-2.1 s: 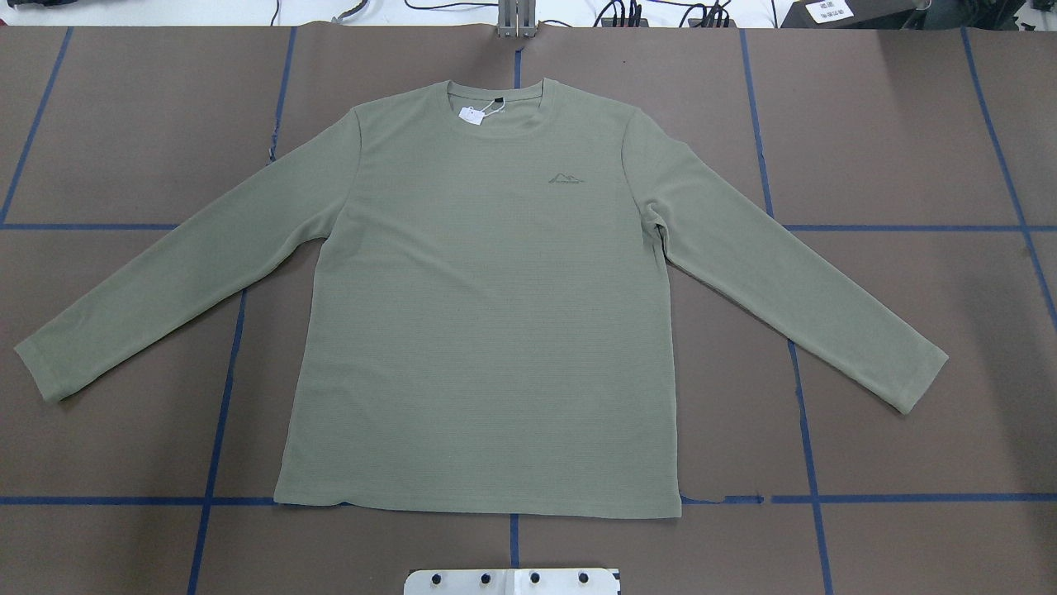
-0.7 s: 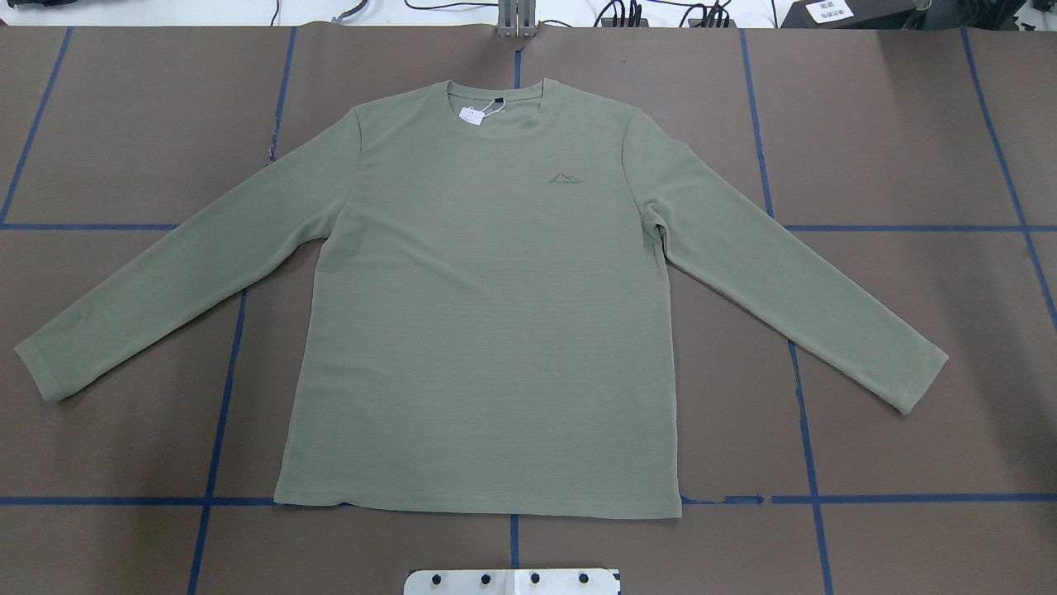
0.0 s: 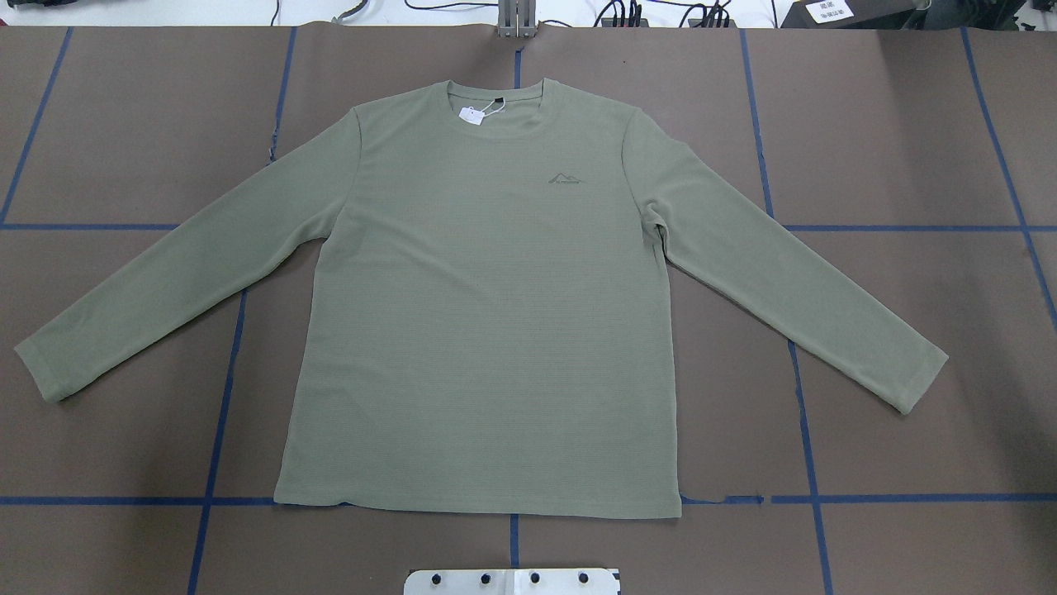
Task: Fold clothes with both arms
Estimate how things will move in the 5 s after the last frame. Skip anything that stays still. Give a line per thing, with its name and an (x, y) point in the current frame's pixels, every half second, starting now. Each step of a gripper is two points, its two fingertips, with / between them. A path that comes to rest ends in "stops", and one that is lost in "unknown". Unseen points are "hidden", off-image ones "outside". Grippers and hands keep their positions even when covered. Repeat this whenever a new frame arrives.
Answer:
robot's right gripper: outside (926, 285)/(977, 288) (894, 316)/(940, 318) (912, 335)/(954, 337) (912, 345)/(953, 346) (910, 348)/(948, 349) (908, 350)/(945, 351) (912, 349)/(930, 350) (912, 339)/(913, 339) (860, 292)/(861, 292) (703, 202)/(704, 202)

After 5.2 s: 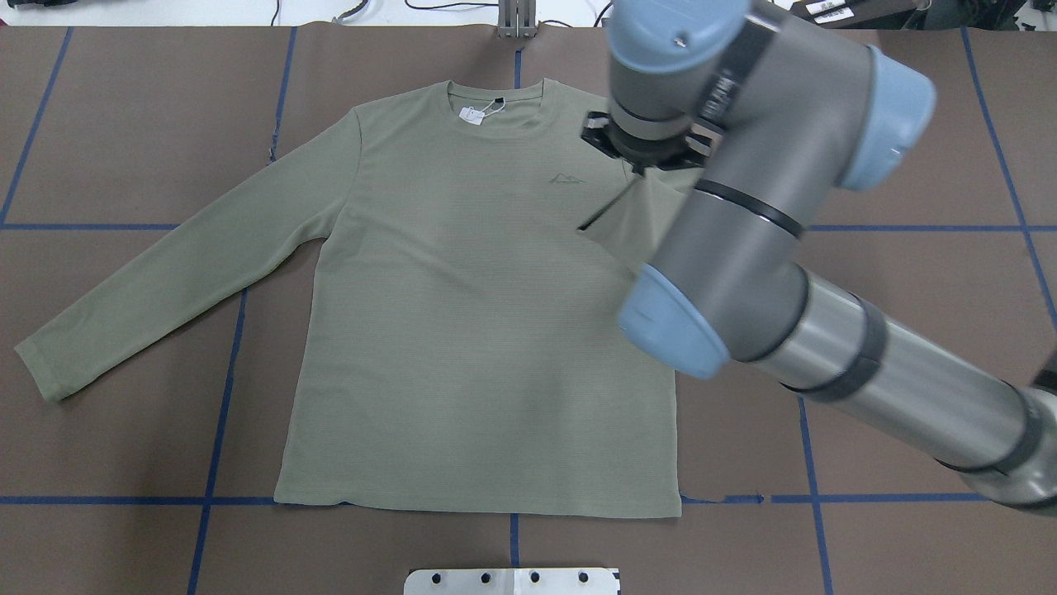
robot's left gripper: outside outside outside outside outside outside outside outside outside/(39, 387) (26, 375)/(68, 407) (47, 386)/(63, 399)
robot's right gripper: (640, 168)/(641, 168) (462, 85)/(463, 85) (370, 129)/(371, 129) (343, 127)/(346, 128) (338, 95)/(369, 104) (420, 34)/(492, 49) (649, 43)/(720, 45) (843, 113)/(912, 111) (897, 160)/(968, 157) stops

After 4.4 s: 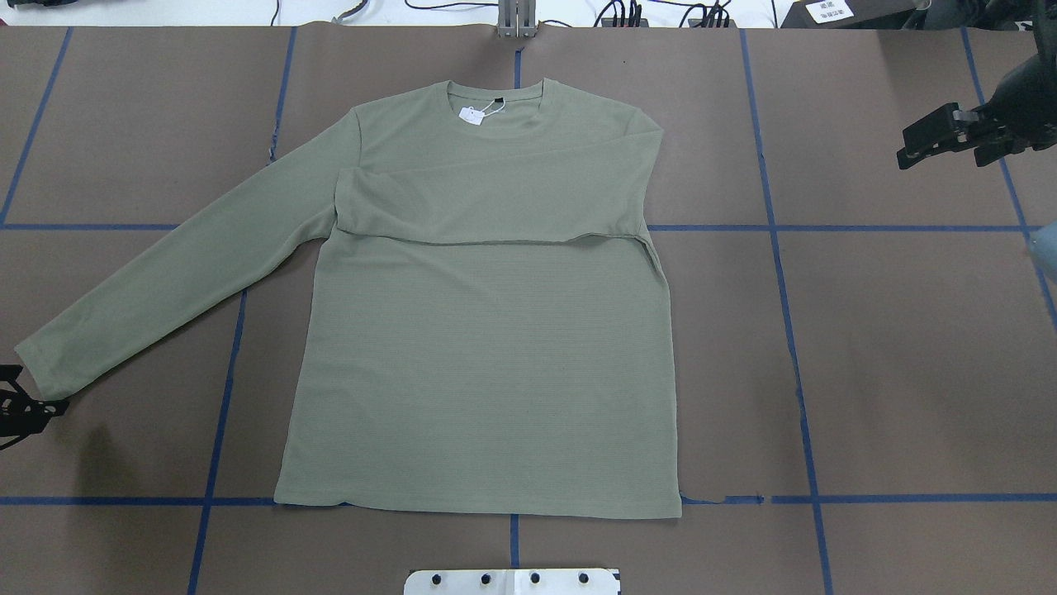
olive green long-sleeve shirt: (448, 299) (448, 299) (448, 299) (450, 299) (461, 298) (472, 298) (484, 300) stops
robot's left gripper: (23, 373)/(65, 406) (41, 383)/(65, 402) (50, 387)/(63, 397) (64, 388)/(65, 389) (107, 316)/(107, 317) (221, 161)/(222, 162) (364, 46)/(365, 46) (532, 99)/(533, 99) (613, 192)/(614, 193) (623, 187)/(649, 192) (514, 141)/(569, 163)
robot's right gripper: (900, 163)/(971, 159) (900, 162)/(971, 159) (900, 162)/(971, 160) (899, 163)/(970, 160) (910, 174)/(981, 171) (986, 196)/(1055, 181) (1043, 198)/outside (1048, 198)/outside (1048, 198)/outside (1038, 186)/outside (980, 143)/(1045, 119)

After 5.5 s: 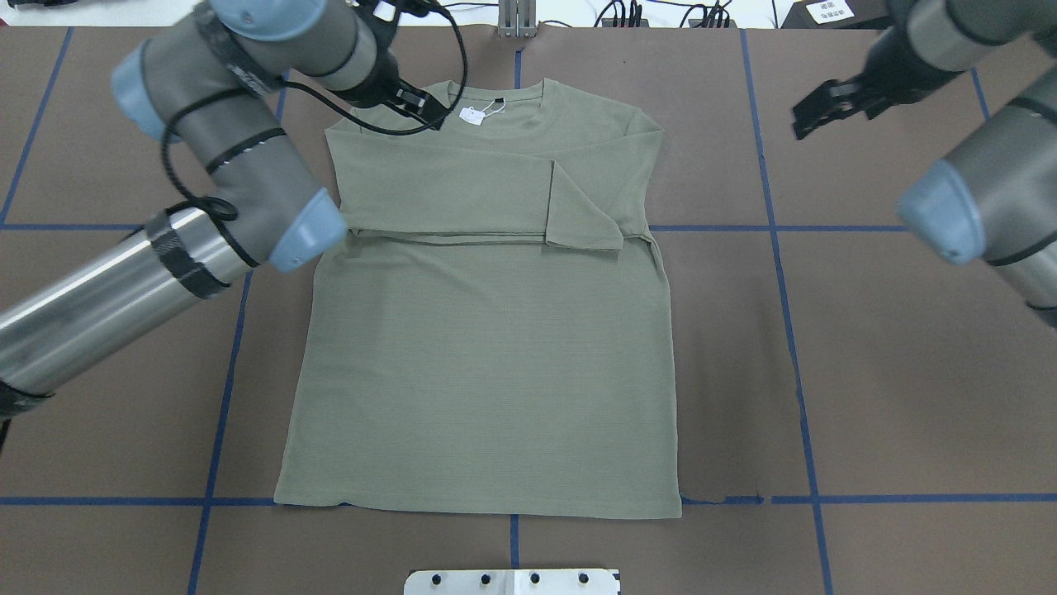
robot's left gripper: (383, 95)/(438, 123) (269, 71)/(320, 105) (241, 75)/(289, 110) stops
robot's right gripper: (800, 133)/(863, 114) (628, 153)/(689, 137) (544, 200)/(602, 181) (522, 227)/(572, 209) (528, 236)/(558, 225) (535, 240)/(558, 231) (542, 239)/(555, 234) (548, 235)/(550, 234) (585, 186)/(586, 186) (640, 150)/(641, 150) (640, 152)/(661, 139)

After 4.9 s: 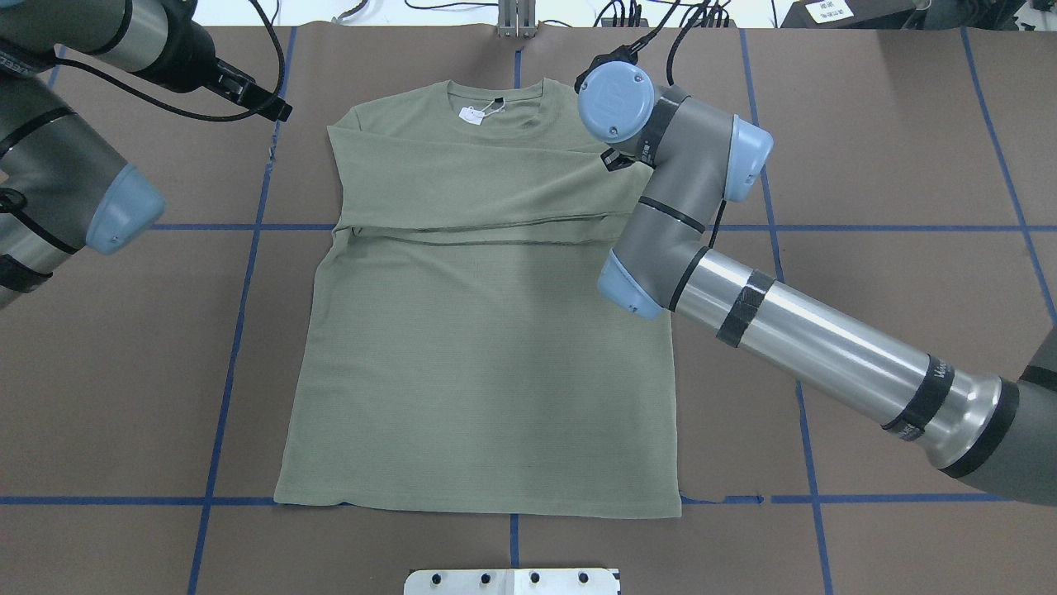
robot's left gripper: (237, 81)/(287, 113) (227, 95)/(278, 125) (228, 207)/(285, 219) (255, 336)/(306, 334) (283, 439)/(326, 431) (265, 472)/(307, 466) (270, 486)/(307, 482) (281, 488)/(309, 484) (301, 487)/(303, 487) (317, 481)/(318, 481) (323, 480)/(324, 480)
robot's right gripper: (646, 151)/(657, 144) (595, 167)/(648, 150) (619, 234)/(682, 234) (649, 369)/(714, 382) (657, 450)/(720, 468) (657, 454)/(721, 473) (658, 455)/(723, 473) (659, 456)/(723, 474) (659, 460)/(723, 478) (668, 483)/(716, 509) (660, 495)/(708, 523)

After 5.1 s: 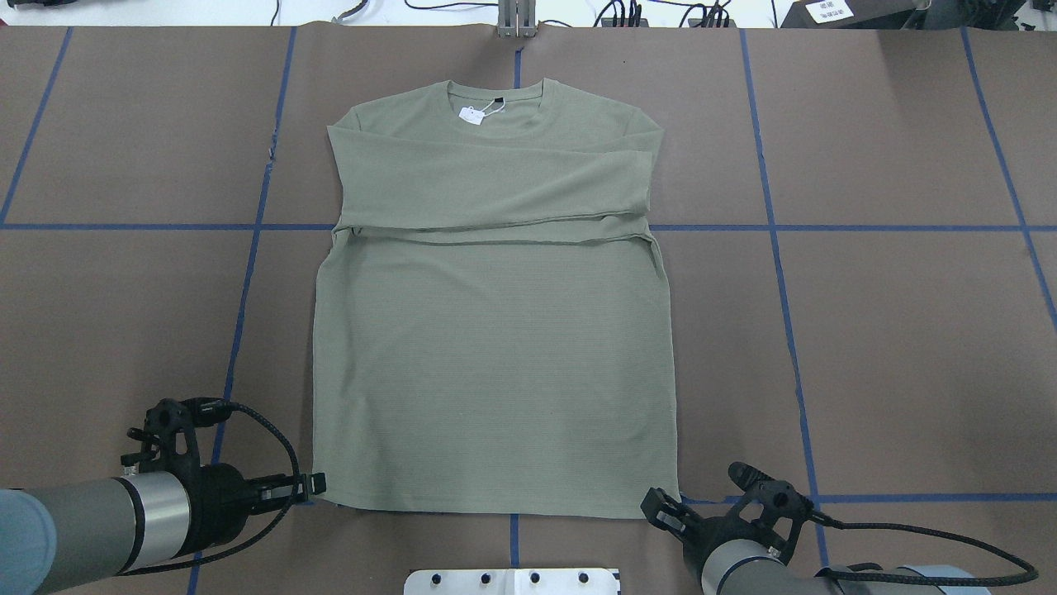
olive green long-sleeve shirt: (494, 302) (494, 302) (494, 302) (497, 302) (496, 385) (493, 327) (495, 301) (492, 287) (491, 283) stops
robot's left gripper: (323, 480)/(324, 480) (322, 480)/(324, 480) (323, 480)/(324, 480) (318, 491)/(320, 491) (260, 543)/(262, 543) (326, 407)/(328, 407) (318, 278)/(320, 278) (315, 201)/(316, 201) (317, 190)/(319, 190) stops
robot's right gripper: (658, 496)/(706, 523) (653, 495)/(693, 517) (669, 500)/(674, 502) (690, 478)/(692, 479) (758, 489)/(760, 490) (695, 384)/(697, 385) (654, 288)/(656, 289) (651, 211)/(653, 212) (642, 177)/(644, 177) (655, 169)/(657, 170) (652, 175)/(659, 176)

